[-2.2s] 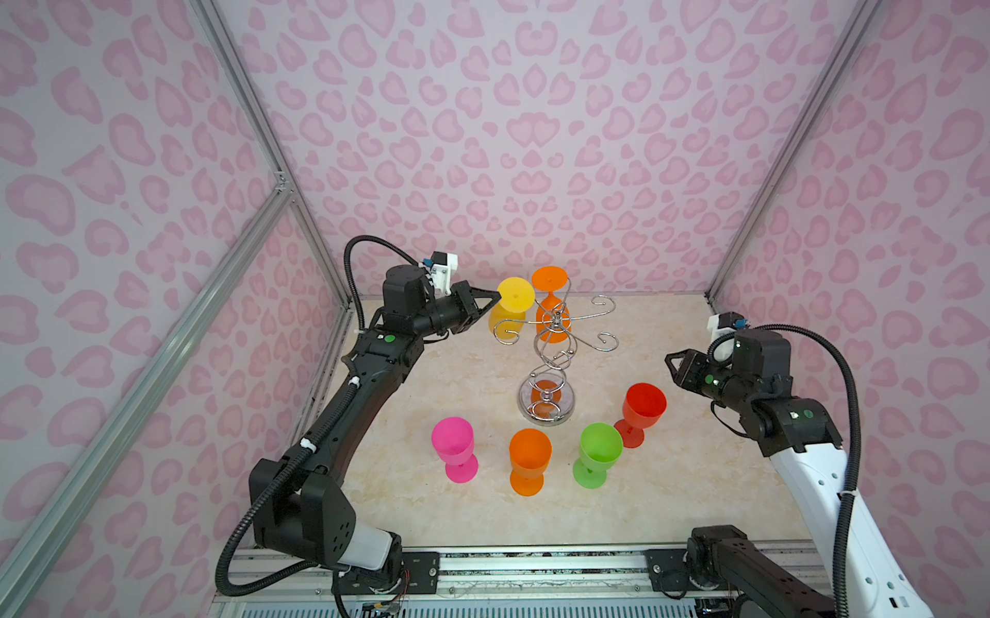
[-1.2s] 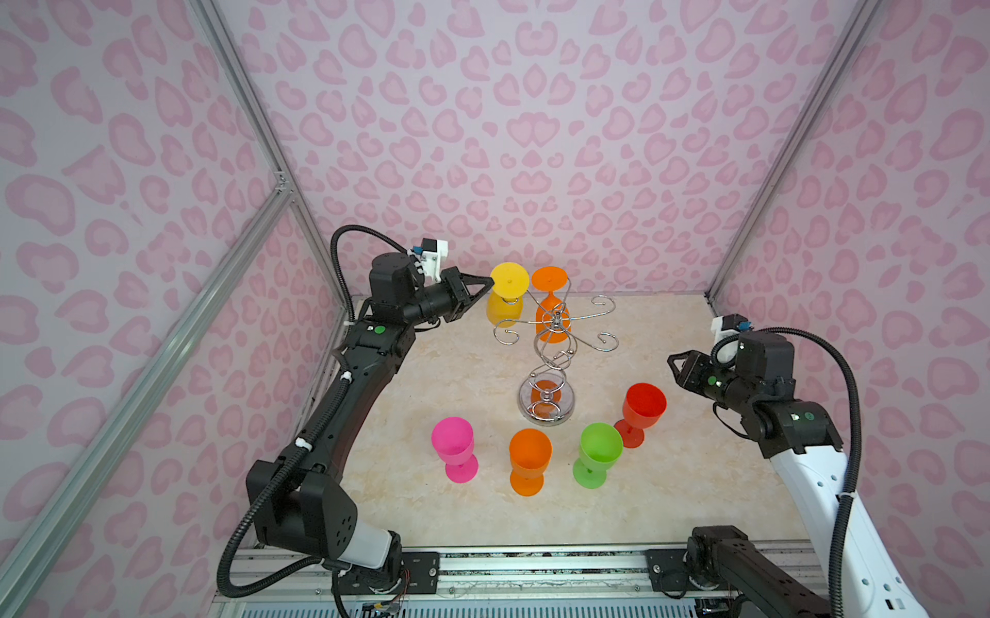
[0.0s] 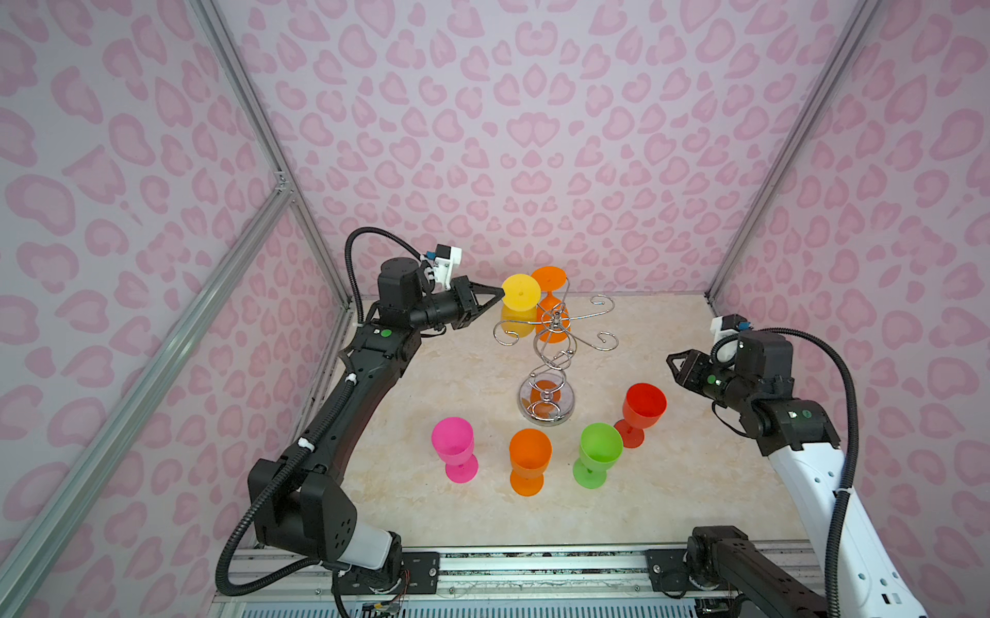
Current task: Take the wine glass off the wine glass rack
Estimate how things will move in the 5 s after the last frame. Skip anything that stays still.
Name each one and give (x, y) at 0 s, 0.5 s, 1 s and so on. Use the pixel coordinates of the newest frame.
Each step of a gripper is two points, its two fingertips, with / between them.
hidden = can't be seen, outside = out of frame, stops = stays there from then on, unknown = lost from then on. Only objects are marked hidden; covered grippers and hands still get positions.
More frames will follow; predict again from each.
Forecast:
yellow wine glass: (520, 307) (503, 311) (476, 296) (468, 268) (506, 252) (549, 253) (577, 256) (581, 256) (586, 256) (593, 255) (618, 245)
robot's left gripper: (502, 293)/(503, 292) (490, 297)/(490, 296) (452, 289)/(452, 288) (434, 265)/(435, 265) (466, 251)/(466, 251) (512, 257)/(512, 257) (523, 254)/(522, 253) (525, 252)/(524, 251) (524, 246)/(523, 245) (524, 242)/(520, 240) (532, 256)/(512, 246)
robot's right gripper: (668, 358)/(680, 364) (667, 358)/(679, 363) (668, 356)/(680, 361) (656, 329)/(665, 334) (644, 288)/(650, 291) (623, 259)/(619, 261) (620, 258)/(612, 259) (612, 263)/(604, 263) (617, 267)/(610, 264) (621, 266)/(621, 265) (635, 254)/(635, 254)

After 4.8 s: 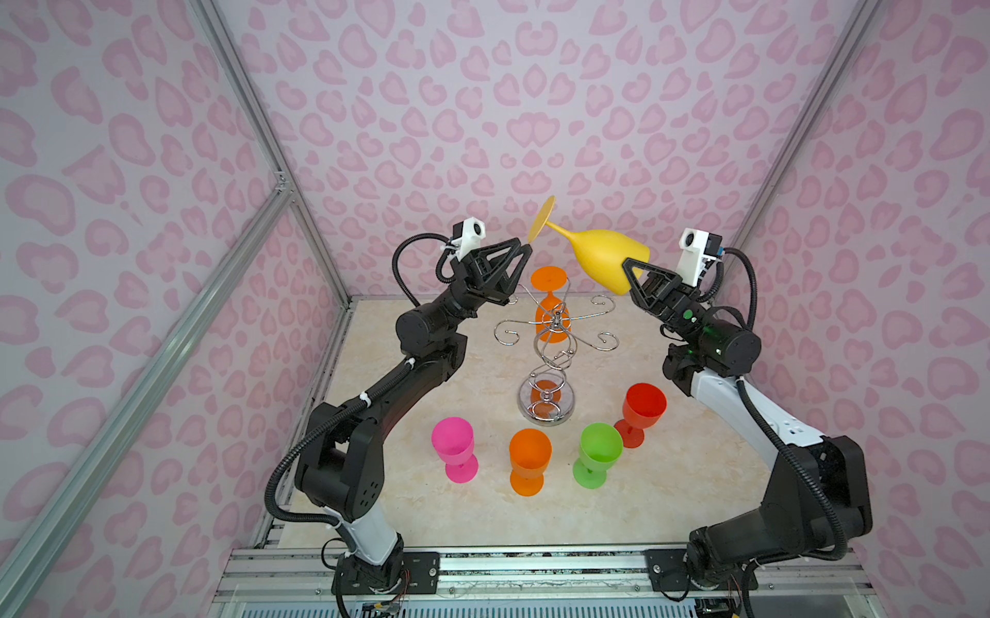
yellow wine glass: (599, 253) (640, 236) (688, 264) (676, 329) (649, 360) (641, 367) stops
robot's left gripper: (529, 248)/(518, 243) (533, 262)/(509, 255) (531, 269)/(520, 268) (502, 280)/(509, 284) (499, 288)/(510, 293) (498, 290)/(509, 294) (498, 292)/(510, 296) (498, 292)/(510, 296) (491, 289)/(503, 292) (484, 265)/(496, 258) (472, 290)/(488, 282)
robot's right gripper: (626, 261)/(625, 261) (660, 243)/(660, 243) (692, 269)/(692, 269) (663, 321)/(663, 321) (633, 353)/(633, 353) (625, 360)/(626, 360) (622, 364)/(624, 364) (619, 364)/(626, 363) (629, 356)/(639, 356) (680, 328)/(692, 331) (617, 261)/(629, 263)

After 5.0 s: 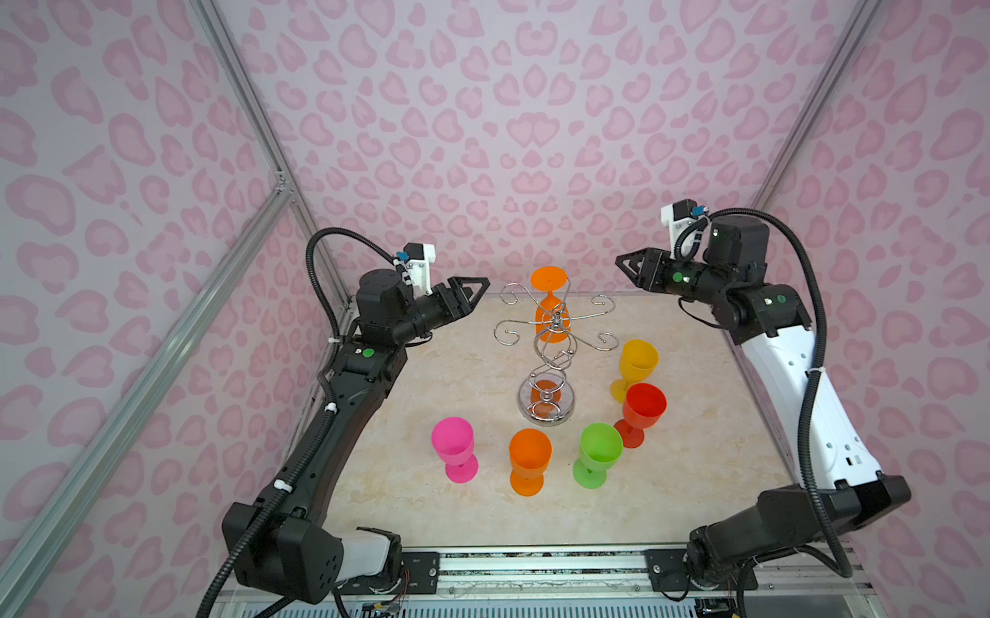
orange wine glass: (552, 307) (552, 307) (552, 307) (552, 307) (552, 304) (561, 301) (556, 290) (555, 283) (559, 284) stops
robot's left gripper: (472, 290)/(488, 282) (453, 310)/(475, 303) (453, 311)/(475, 305) (454, 311)/(475, 305) stops
robot's right gripper: (617, 261)/(629, 263) (570, 266)/(581, 269) (559, 270)/(569, 272) (554, 272)/(565, 274) (551, 274)/(559, 276) (552, 276)/(554, 277) (557, 270)/(557, 270) (557, 264)/(557, 264) (562, 264)/(562, 264) stops

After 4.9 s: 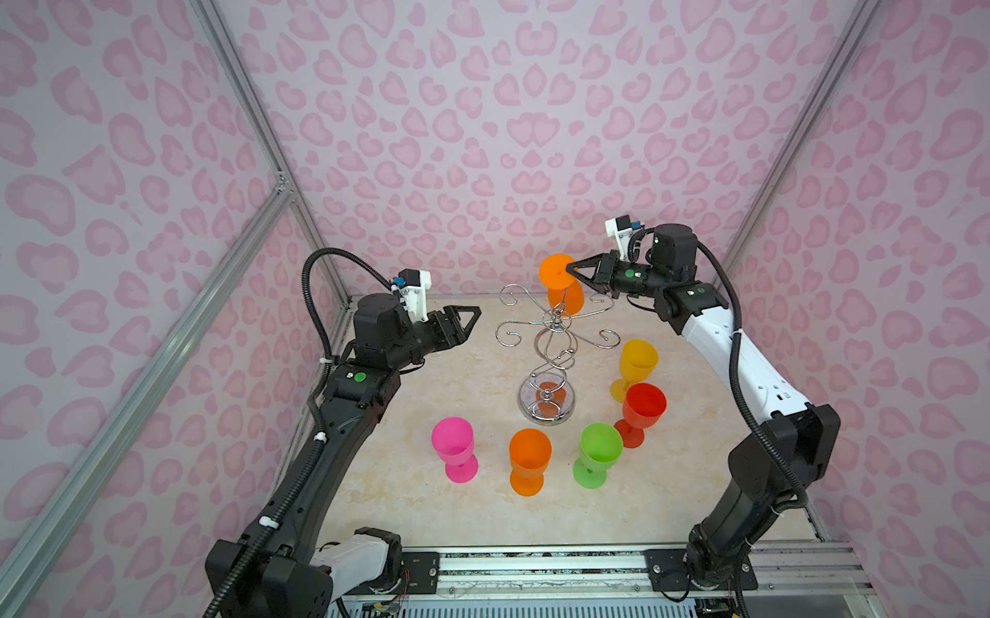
orange wine glass: (563, 289) (560, 290) (548, 287) (537, 283) (529, 254) (519, 227) (512, 231) (497, 245) (486, 249) (482, 251) (476, 249)
robot's left gripper: (459, 316)/(479, 310) (460, 316)/(479, 311) (460, 317)/(480, 311) (460, 317)/(479, 312) (455, 315)/(475, 310) (453, 302)/(472, 300) (468, 277)/(472, 277) (471, 269)/(470, 271) (469, 268)/(467, 269) (463, 268)/(462, 269) (458, 267)/(458, 268)
robot's right gripper: (567, 268)/(567, 268) (563, 273)/(563, 273) (552, 278)/(552, 278) (541, 266)/(541, 266) (543, 229)/(544, 229) (558, 196)/(558, 196) (556, 223)/(556, 223) (540, 233)/(539, 233) (540, 227)/(539, 227) (543, 220)/(542, 220) (557, 209)/(548, 214)

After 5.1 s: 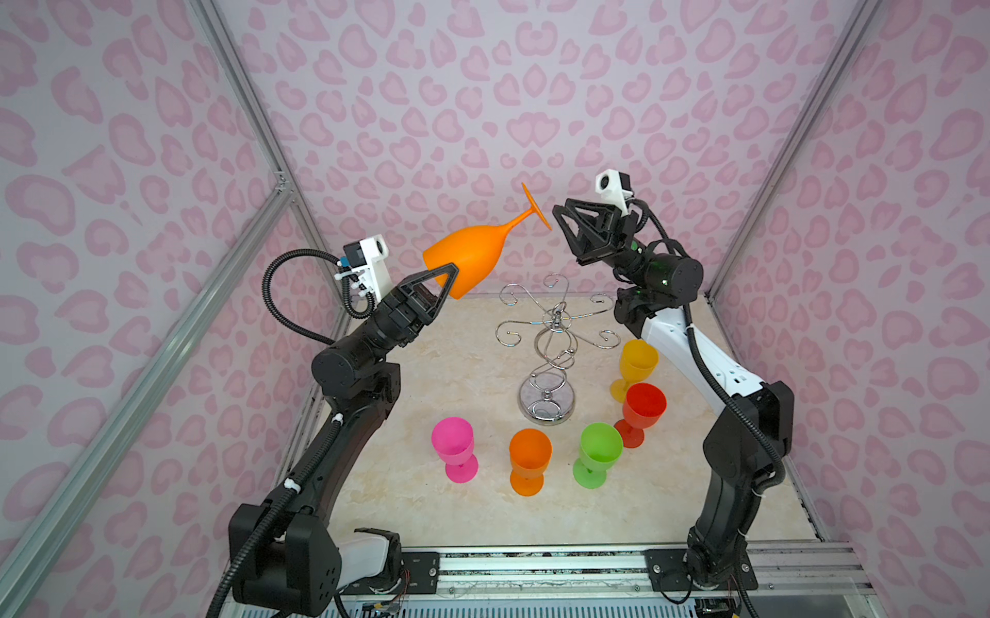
orange wine glass: (475, 249) (464, 239) (430, 304) (430, 370) (440, 388) (443, 391) stops
robot's left gripper: (456, 267)/(456, 268) (450, 253)/(450, 254) (432, 308)/(434, 307) (439, 365)/(441, 365) (454, 379)/(455, 378) (458, 383)/(460, 383) (456, 382)/(466, 382) (419, 350)/(449, 348) (331, 353)/(381, 336) (347, 393)/(387, 377) (369, 390)/(406, 381)
robot's right gripper: (567, 203)/(556, 209) (622, 199)/(615, 203) (641, 263)/(648, 266) (635, 298)/(644, 302) (637, 305)/(645, 308) (641, 311)/(650, 315) (643, 312)/(651, 316) (656, 312)/(665, 316) (695, 330)/(717, 337) (702, 339)/(729, 350) (684, 369)/(711, 376)

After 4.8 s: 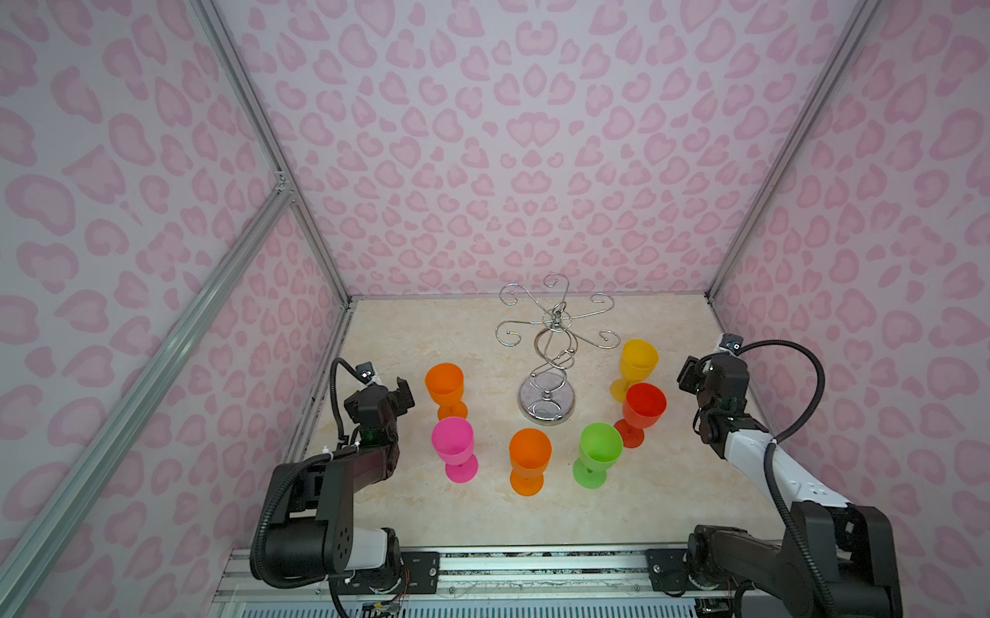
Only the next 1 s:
robot's right gripper: (690, 358)/(716, 367) (670, 374)/(696, 380) (659, 375)/(699, 382)

